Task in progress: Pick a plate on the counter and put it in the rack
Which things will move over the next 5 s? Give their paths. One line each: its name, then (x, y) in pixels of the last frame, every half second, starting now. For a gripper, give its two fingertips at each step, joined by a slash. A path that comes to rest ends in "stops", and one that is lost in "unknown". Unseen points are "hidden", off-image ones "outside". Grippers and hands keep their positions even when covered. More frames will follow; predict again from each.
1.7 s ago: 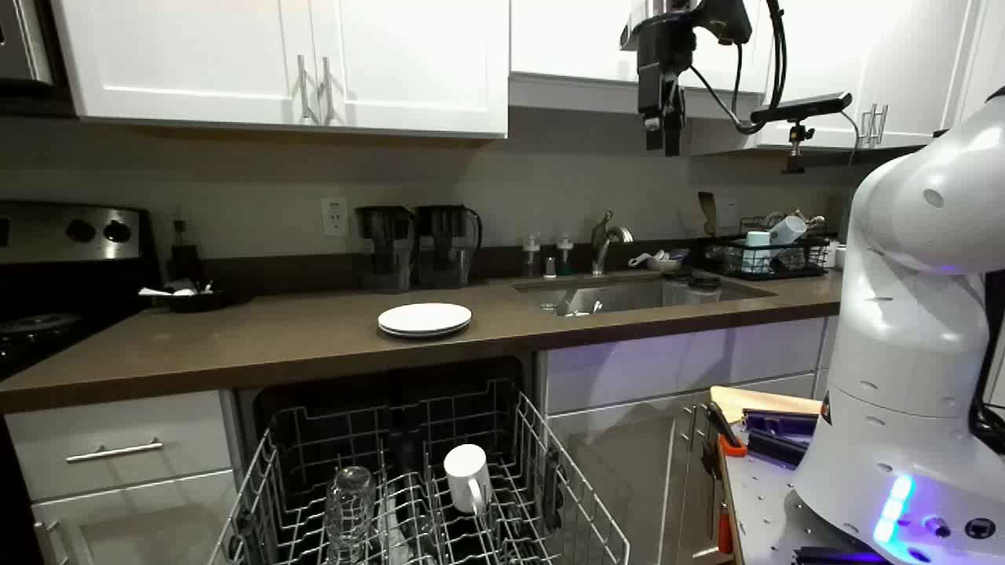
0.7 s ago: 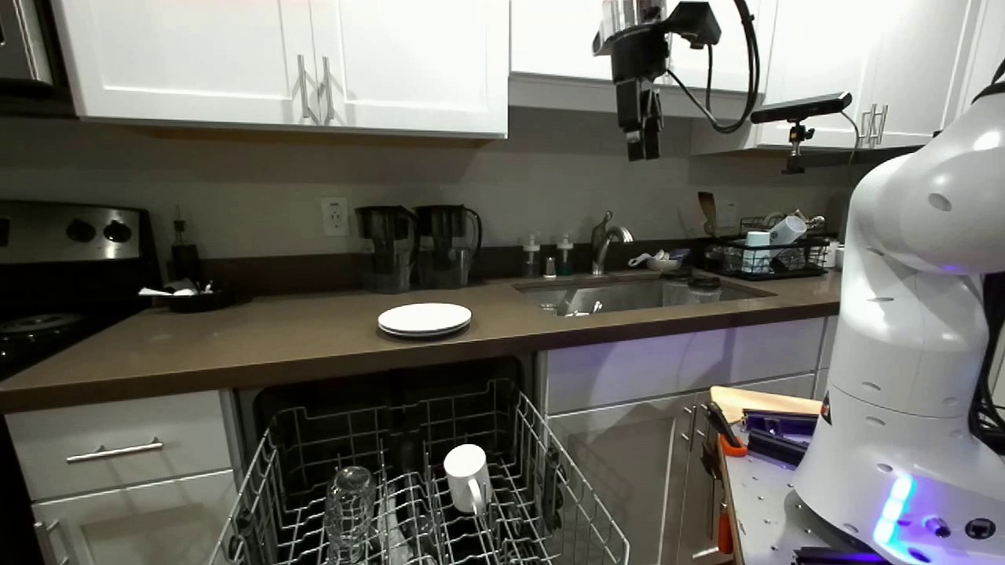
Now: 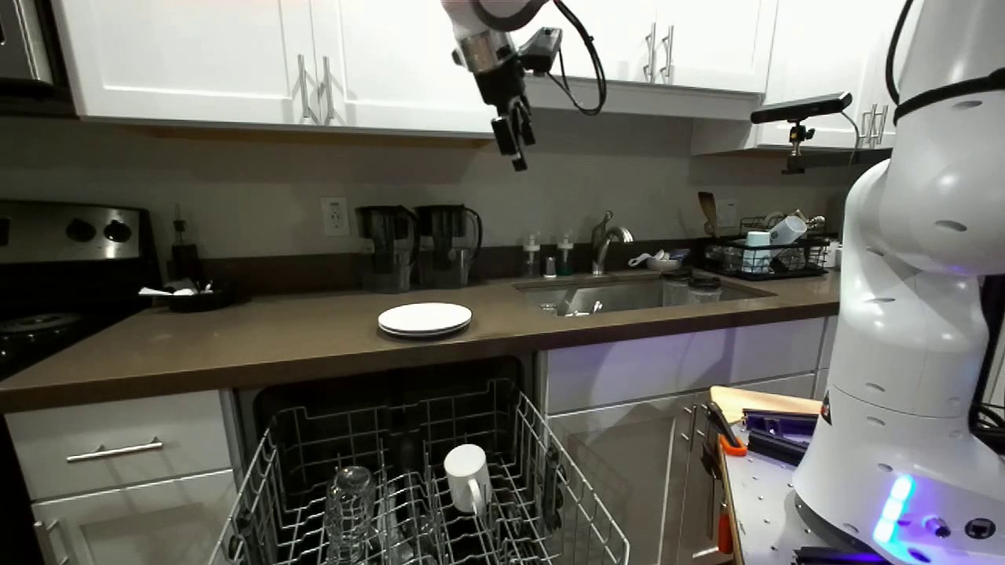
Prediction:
gripper: (532, 145)/(523, 169) (444, 165)/(434, 191) (429, 179)/(420, 206) (421, 228)/(411, 259) (426, 262)/(414, 296) (420, 271)/(405, 306) (424, 286)/(411, 322) stops

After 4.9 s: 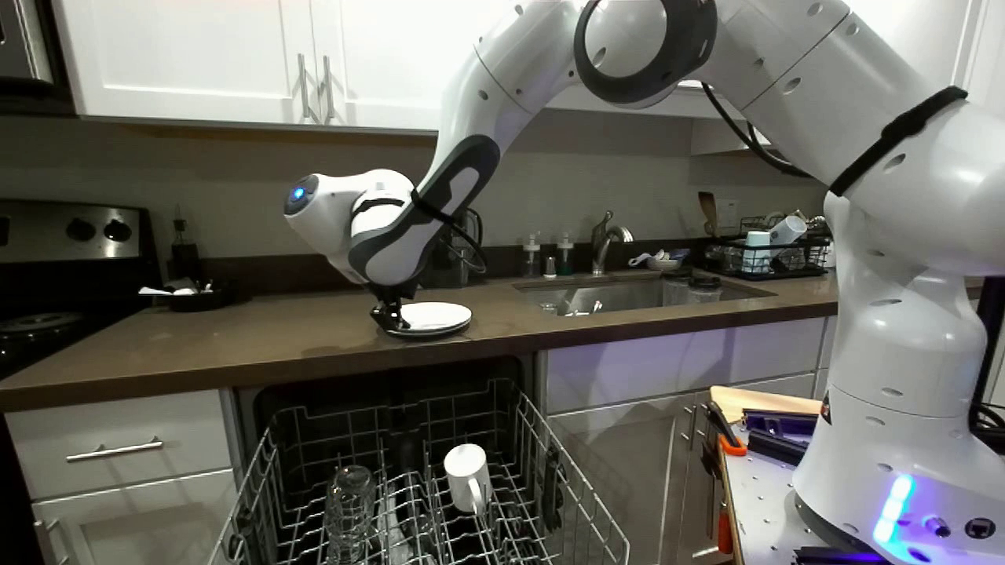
gripper: (419, 289)/(407, 325) (414, 289)/(401, 325) (409, 290)/(395, 326) (411, 286)/(398, 322) (399, 272)/(384, 309) (401, 284)/(388, 322) (398, 295)/(388, 327) stops

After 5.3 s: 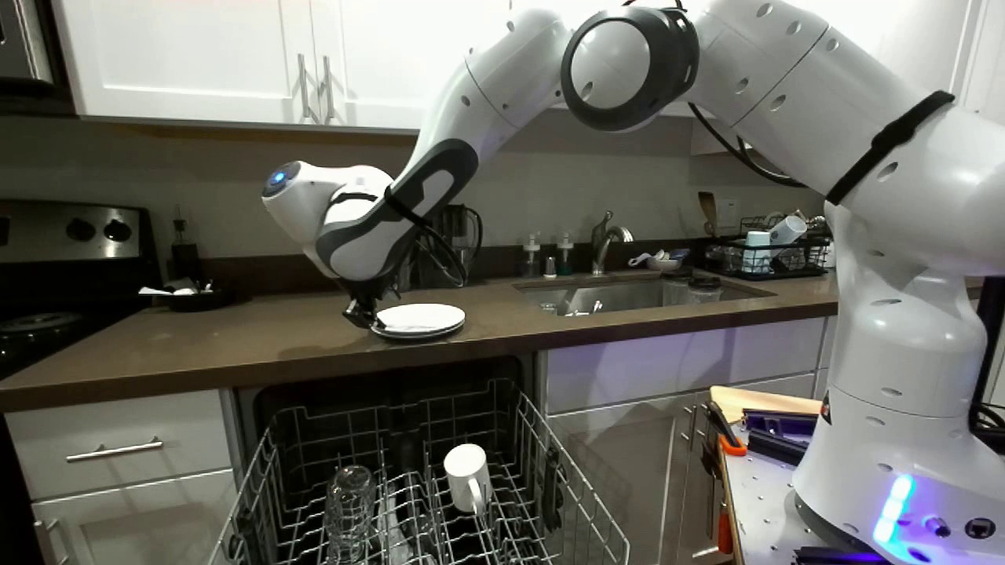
gripper: (396, 299)/(382, 326) (393, 297)/(378, 326) (389, 301)/(377, 324) (390, 299)/(376, 326) (391, 303)/(378, 327) (391, 308)/(378, 331) (391, 320)/(383, 333) (390, 326)/(385, 333) (389, 327)/(387, 330) (387, 325)/(385, 328) (381, 324)/(379, 327)

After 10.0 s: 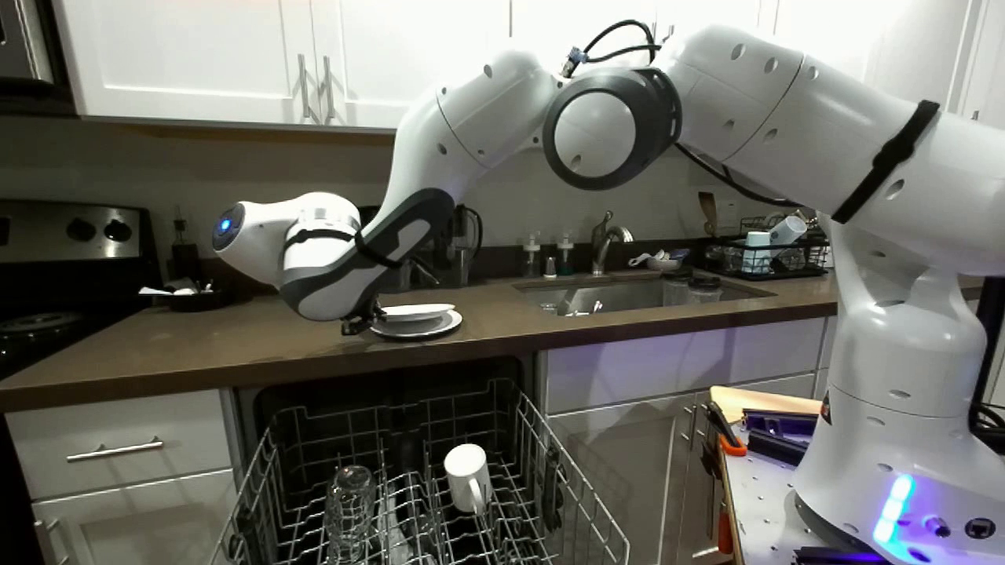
small white plate: (410, 312) (408, 312) (403, 307) (401, 305) (398, 296) (397, 299) (390, 304) (384, 307) (373, 315) (361, 331) (337, 368)
gripper: (383, 316)/(382, 319) (382, 312)/(381, 315) (375, 304)/(374, 307) (371, 301)/(371, 304) (369, 290)/(368, 293) (369, 297)/(368, 300) (360, 302)/(359, 305) (350, 306)/(350, 310) (339, 311)/(338, 314) (331, 317)/(330, 320) (315, 341)/(313, 344)

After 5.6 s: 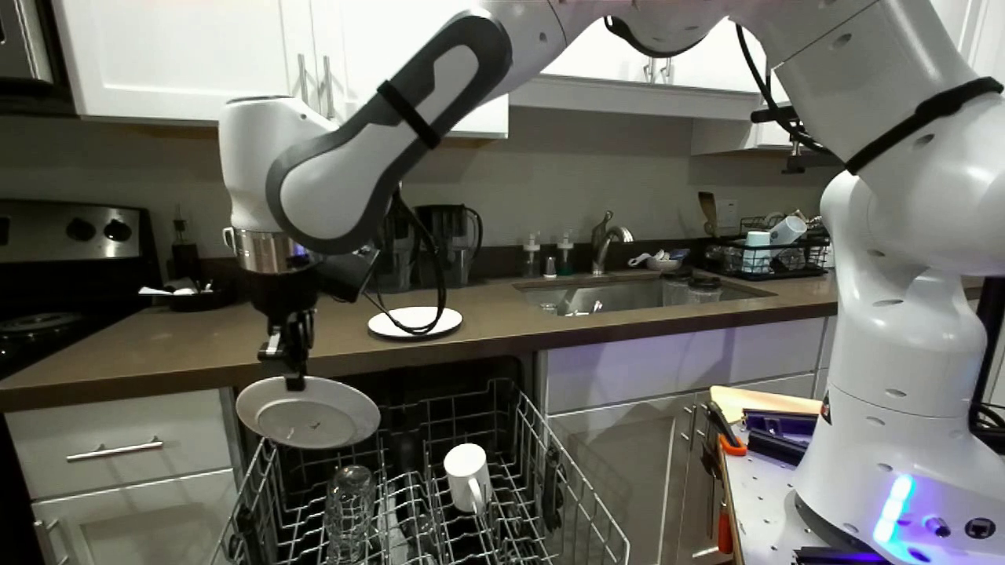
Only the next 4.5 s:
small white plate: (308, 413) (317, 419) (318, 427) (309, 443) (284, 470) (271, 509) (294, 518) (312, 527) (314, 541) (316, 554)
gripper: (299, 384)/(297, 387) (307, 395)/(306, 397) (308, 404)/(307, 406) (300, 418)/(299, 420) (269, 439)/(268, 442) (258, 465)/(256, 468) (294, 477)/(293, 479) (310, 482)/(309, 484) (322, 493)/(321, 495) (312, 511)/(311, 513)

